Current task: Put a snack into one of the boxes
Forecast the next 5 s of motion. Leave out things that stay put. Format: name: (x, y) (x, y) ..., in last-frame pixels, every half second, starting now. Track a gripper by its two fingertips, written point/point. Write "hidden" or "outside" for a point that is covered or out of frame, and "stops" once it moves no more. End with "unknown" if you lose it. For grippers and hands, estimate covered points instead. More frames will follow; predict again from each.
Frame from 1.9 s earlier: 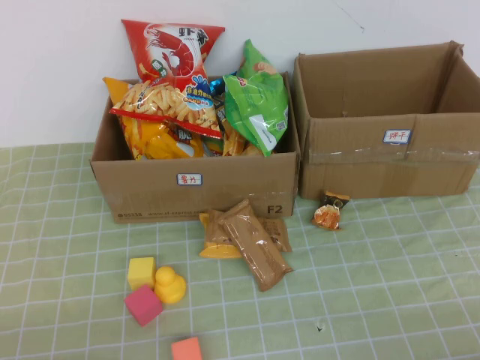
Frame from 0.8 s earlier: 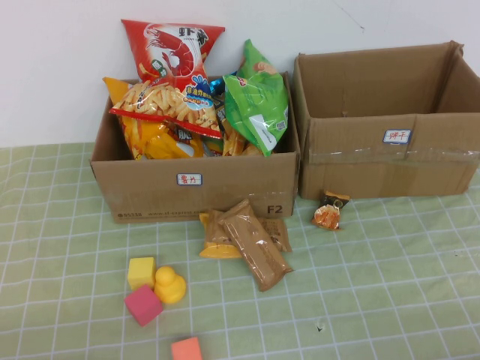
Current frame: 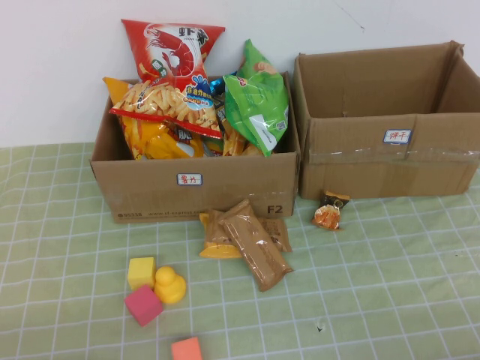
robot's left gripper: outside outside outside outside outside (114, 328)/(115, 328) (232, 288)/(232, 288) (255, 303)/(256, 303) (262, 244)/(302, 243) (233, 239)/(272, 240) (239, 246)/(275, 244)

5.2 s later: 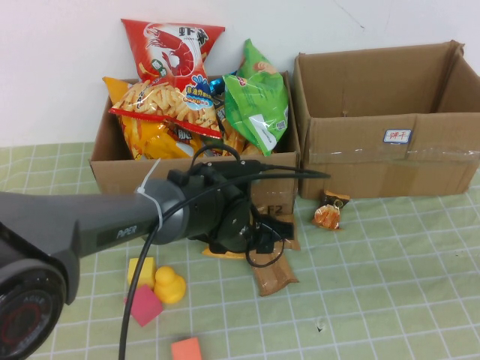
plain brown snack bar: (265, 250) (271, 250) (276, 250) (277, 249) (276, 248) (275, 247) (273, 249) (273, 253) (274, 254) (294, 235) (326, 204)
robot's left gripper: (245, 245)/(272, 243) (251, 246)/(276, 244) (243, 252)/(282, 248) (257, 254)/(295, 243) (255, 261)/(292, 253) (270, 251)/(285, 249) (269, 223)/(284, 222) (257, 259)/(304, 259) (258, 265)/(304, 268) (267, 266)/(295, 268) (280, 249)/(312, 251)

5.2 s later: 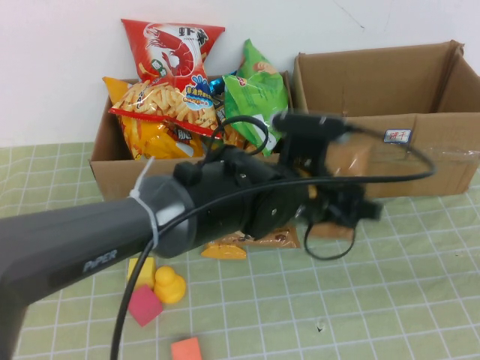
plain brown snack bar: (339, 191) (396, 70) hidden hidden hidden hidden hidden hidden hidden hidden hidden
robot's left gripper: (327, 202)/(360, 207) (409, 31)/(450, 33) (366, 35)/(403, 42) (320, 69)/(323, 71) outside (186, 124)/(186, 124) (72, 235)/(72, 235) (2, 316)/(2, 316) outside stops
robot's right gripper: outside outside outside outside outside outside outside (394, 251)/(416, 245) (341, 219)/(364, 220) (326, 210)/(349, 213) (319, 212)/(342, 215)

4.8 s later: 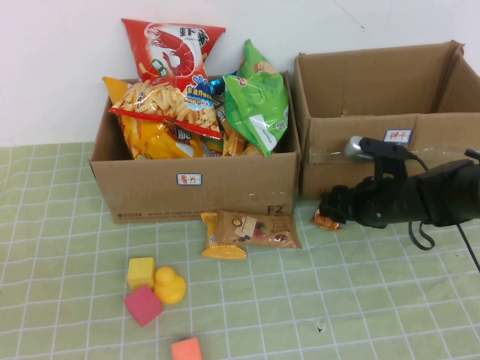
small orange and black snack packet: (330, 211) (330, 211) (314, 213) (339, 237) (377, 78) (389, 77) hidden hidden hidden hidden hidden
robot's left gripper: outside outside outside outside outside outside outside outside outside (12, 317)/(12, 317) (135, 270)/(136, 270)
robot's right gripper: (321, 211)/(344, 214) (322, 215)/(335, 216) (312, 217)/(314, 217) (335, 238)/(336, 237) (381, 78)/(383, 77) (388, 85)/(393, 84) (343, 90)/(365, 90) (379, 83)/(380, 83) (454, 219)/(454, 219) outside outside

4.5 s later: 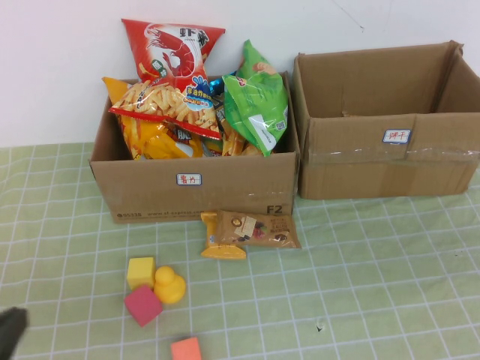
yellow rubber duck: (170, 285) (170, 285) (170, 285) (170, 285) (170, 285) (170, 285) (170, 285) (170, 285) (192, 300) (227, 324) (234, 327)
robot's left gripper: (12, 317)/(12, 317) (135, 270)/(136, 270) (191, 226)/(192, 226) (187, 213)/(187, 213) (186, 207)/(222, 202) (201, 222)/(229, 220) (268, 248)/(282, 249) (196, 215)/(206, 219) (142, 245)/(146, 247) (265, 282)/(266, 282) (240, 221)/(262, 220)

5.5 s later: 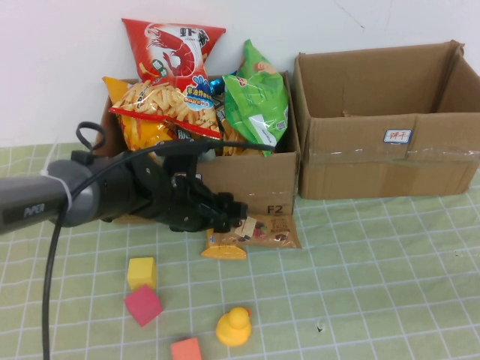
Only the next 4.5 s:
brown snack bar with fruit print: (258, 229) (259, 229) (268, 235) (271, 236) (271, 236) (271, 236) (271, 236) (271, 236) (271, 236) (280, 239)
yellow snack packet: (223, 236) (223, 236) (228, 236) (233, 237) stops
robot's left gripper: (220, 222)/(246, 220) (219, 232)/(244, 230) (224, 237)/(245, 234) (228, 243)/(247, 240) (226, 216)/(246, 213) (225, 225)/(245, 222) (232, 219)/(251, 216) (239, 221)/(258, 219) (243, 222)/(259, 221) (256, 221)/(272, 220)

